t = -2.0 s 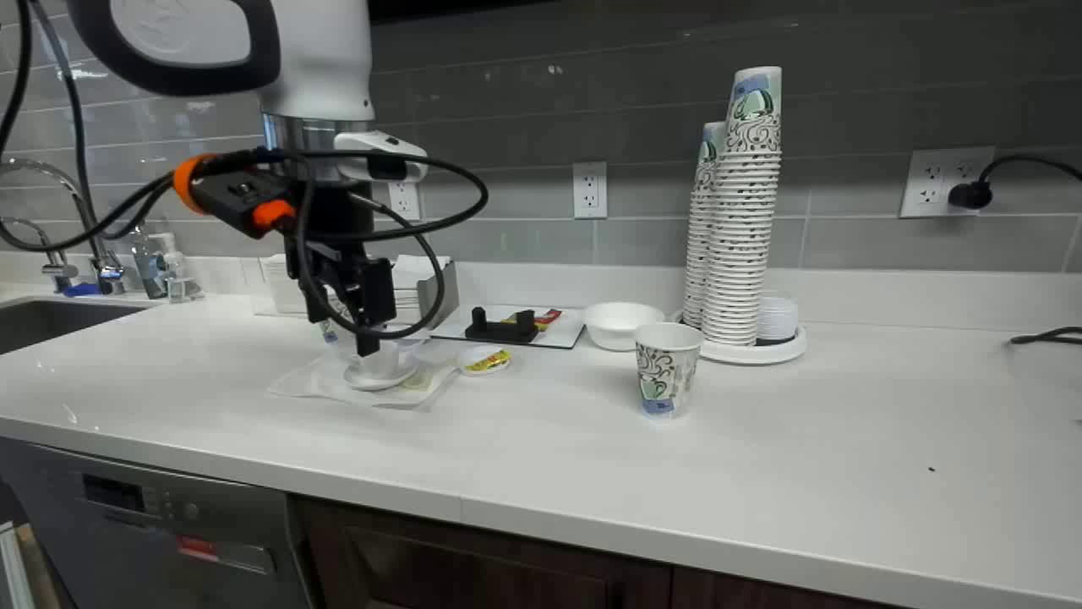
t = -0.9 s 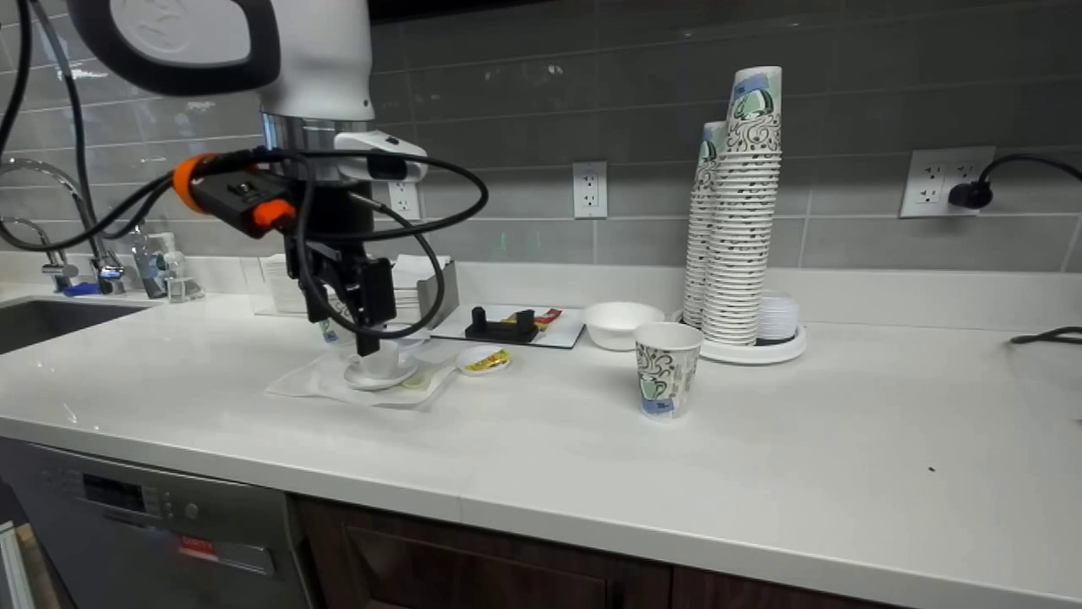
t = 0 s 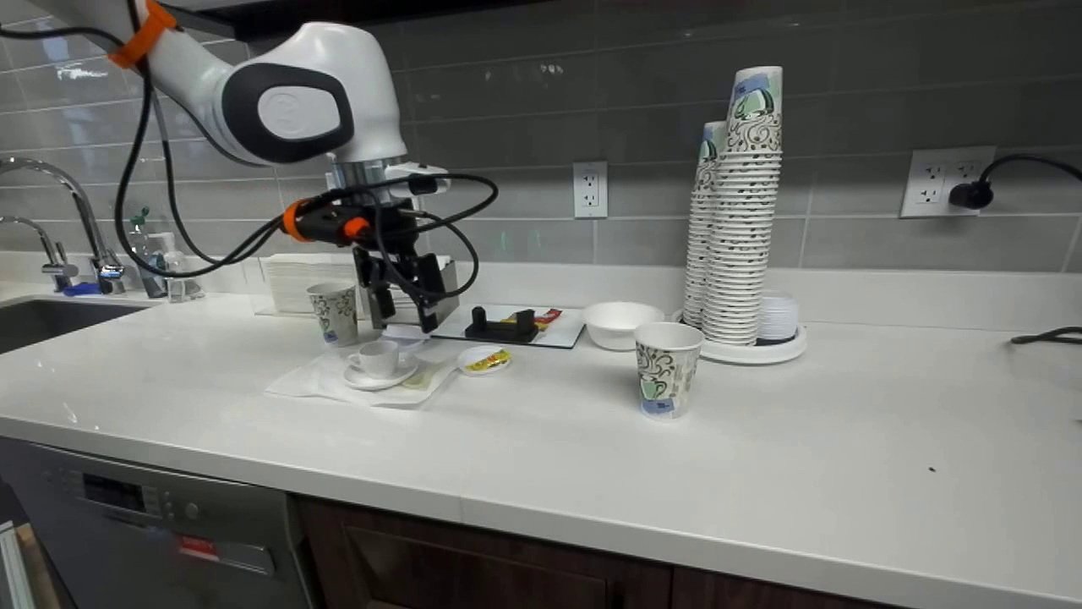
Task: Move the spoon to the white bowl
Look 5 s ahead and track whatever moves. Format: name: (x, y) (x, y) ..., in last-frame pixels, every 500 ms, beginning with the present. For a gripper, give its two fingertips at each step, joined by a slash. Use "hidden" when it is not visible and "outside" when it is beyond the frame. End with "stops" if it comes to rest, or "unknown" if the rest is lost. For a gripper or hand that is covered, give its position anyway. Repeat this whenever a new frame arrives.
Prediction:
gripper: (429, 330)/(391, 319) (449, 344)/(414, 332) (443, 362)/(423, 354) (435, 365)/(420, 359) (439, 367)/(427, 362) (441, 368)/(432, 365) (440, 370)/(430, 367) (446, 367)/(433, 363) (455, 364)/(445, 361) (456, 361)/(449, 359) (457, 354)/(452, 353)

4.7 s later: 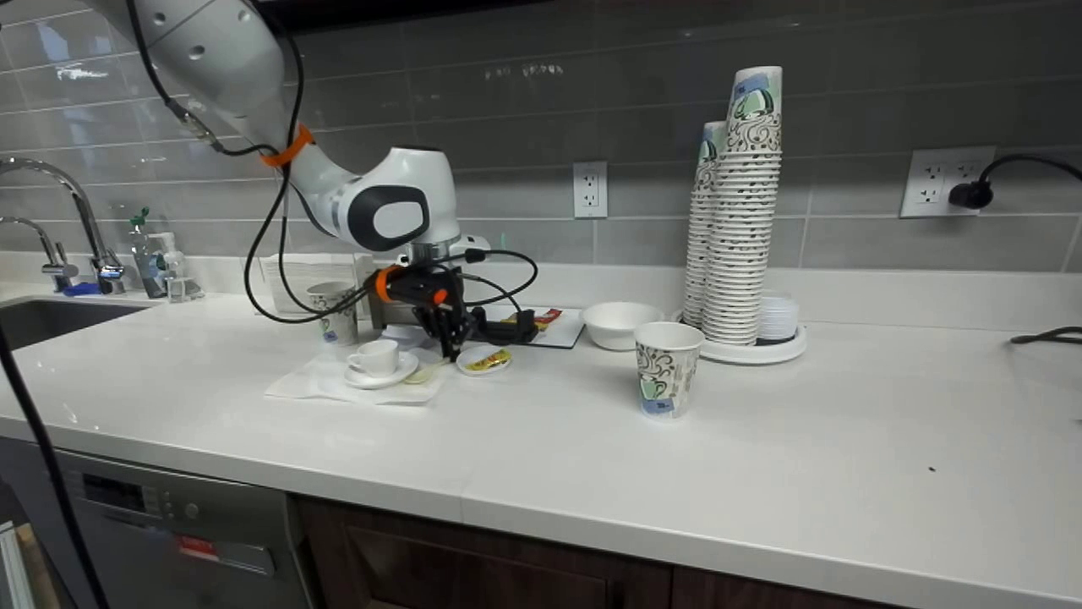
white plastic spoon: (435, 367) (442, 343) (459, 313) (489, 278) (527, 255) (551, 250) (601, 262) (614, 283) (619, 308) (622, 328) (622, 328)
gripper: (455, 360)/(450, 359) (461, 335)/(456, 334) (473, 301)/(468, 301) (508, 264)/(504, 263) (568, 240)/(565, 238) (573, 240)/(571, 237) (629, 252)/(628, 248) (636, 280)/(638, 275) (659, 291)/(662, 286) (650, 304)/(665, 283) (625, 290)/(645, 263)

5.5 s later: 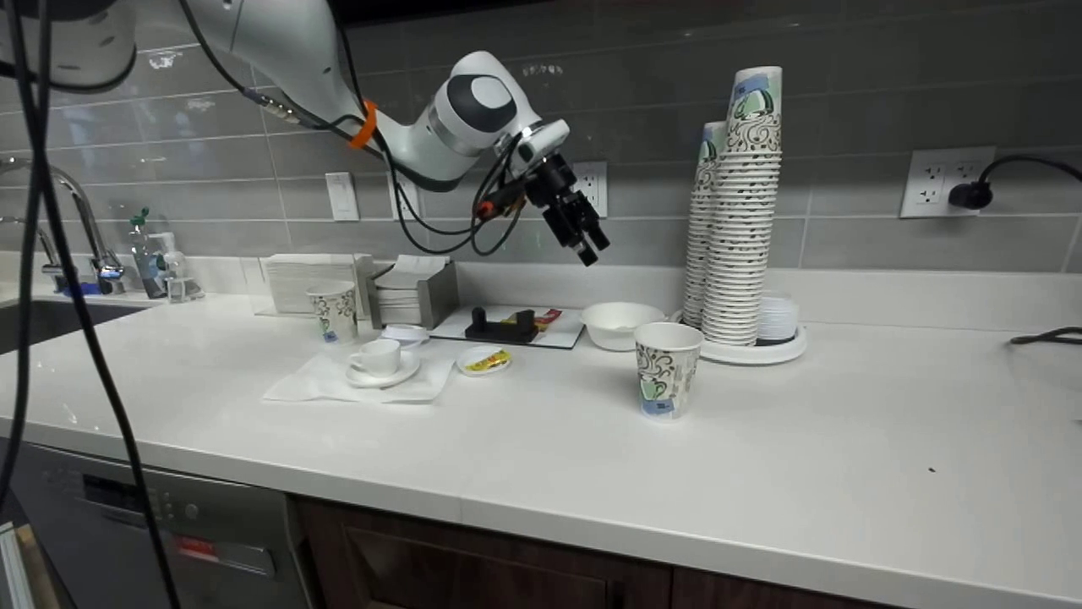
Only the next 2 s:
gripper: (594, 261)/(605, 247) (548, 269)/(549, 259) (479, 271)/(467, 267) (455, 247)/(422, 251) (472, 209)/(422, 220)

